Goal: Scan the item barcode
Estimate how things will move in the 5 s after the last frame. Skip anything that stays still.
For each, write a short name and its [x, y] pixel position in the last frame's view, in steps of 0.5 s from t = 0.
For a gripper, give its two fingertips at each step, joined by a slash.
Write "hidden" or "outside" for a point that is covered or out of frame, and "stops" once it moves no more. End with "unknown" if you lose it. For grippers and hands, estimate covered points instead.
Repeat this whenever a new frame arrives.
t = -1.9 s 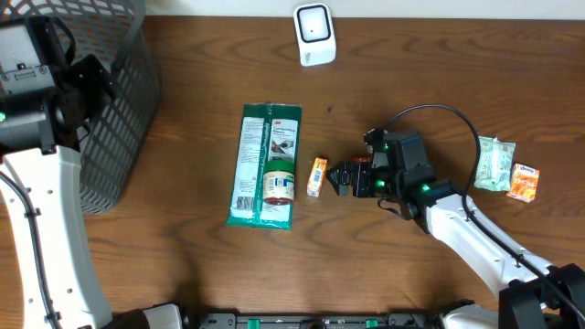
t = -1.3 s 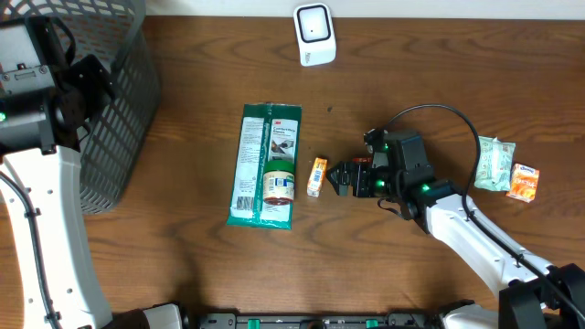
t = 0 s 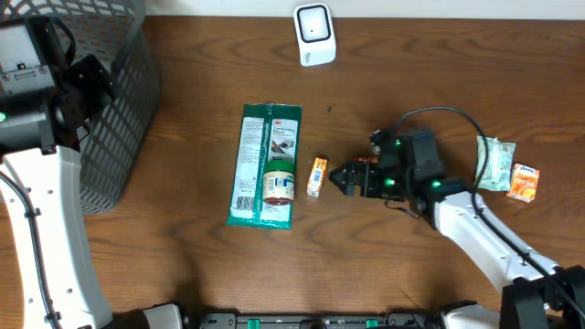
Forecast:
small orange tissue pack: [317, 176] [317, 176] [317, 176] [317, 176] [317, 176] [342, 178] [342, 178] hidden hidden hidden hidden
robot's right gripper: [333, 176]/[364, 182] [356, 151]/[392, 159] [362, 153]/[388, 158] [329, 167]/[351, 169] [307, 179]/[327, 180] [340, 172]/[362, 172] [327, 183]/[342, 180] [330, 183]/[342, 180] [332, 182]/[341, 180] [332, 180]/[340, 178] [336, 183]/[336, 183]

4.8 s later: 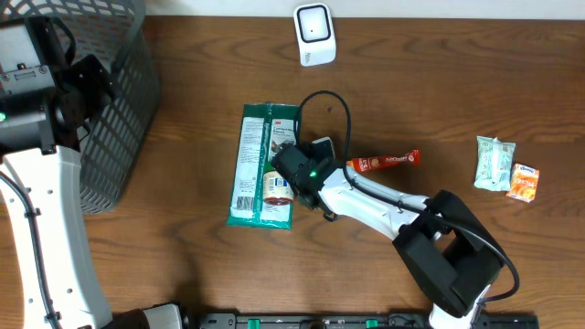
robot's right gripper: [337, 183]/[337, 183] [335, 164]/[335, 164] [387, 124]/[387, 124] [397, 125]/[397, 125] [396, 126]/[396, 126] [387, 129]/[387, 129] [374, 130]/[374, 130] [373, 130]/[373, 130] [373, 129]/[373, 129] [370, 106]/[370, 106] [359, 123]/[364, 126]

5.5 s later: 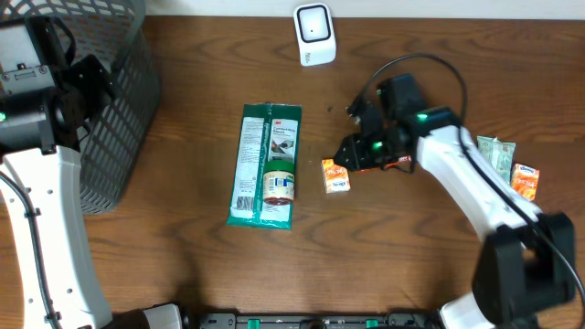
small orange tissue pack: [335, 175] [335, 175] [337, 169] [339, 163] [343, 160] [349, 160] hidden [349, 157] [349, 157] [346, 161] [341, 165]
robot's right gripper: [336, 162]/[348, 161] [336, 177]/[344, 177] [353, 160]/[353, 160] [352, 160]/[352, 160] [336, 163]/[362, 152] [335, 156]/[355, 147] [331, 160]/[349, 150] [340, 166]/[352, 160] [341, 165]/[349, 161] [323, 175]/[331, 170] [323, 176]/[337, 167]

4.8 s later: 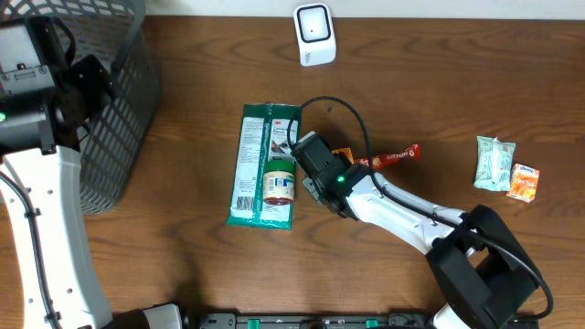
small orange tissue pack: [343, 164] [339, 166] [335, 167] [330, 140] [331, 141] [355, 131] stops
robot's right gripper: [321, 176]/[332, 167] [333, 174]/[339, 170] [326, 172]/[326, 172] [329, 147]/[329, 147] [338, 141]/[338, 141] [363, 132]/[363, 132] stops

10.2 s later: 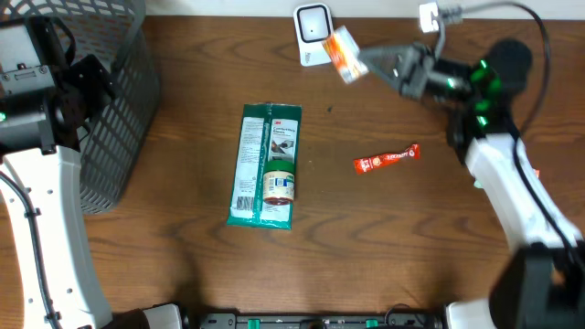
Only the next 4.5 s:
small orange tissue pack: [345, 55] [329, 10] [316, 21] [308, 23] [332, 92] [338, 112] [338, 112] [338, 112] [340, 114] [402, 120]
robot's right gripper: [357, 50]/[357, 50] [340, 8]/[340, 8] [333, 30]/[333, 30] [319, 14]/[319, 14] [354, 16]/[354, 16] [335, 35]/[329, 36] [347, 35]/[350, 64] [333, 90]/[369, 77] [336, 129]/[354, 117] [389, 129]/[391, 128]

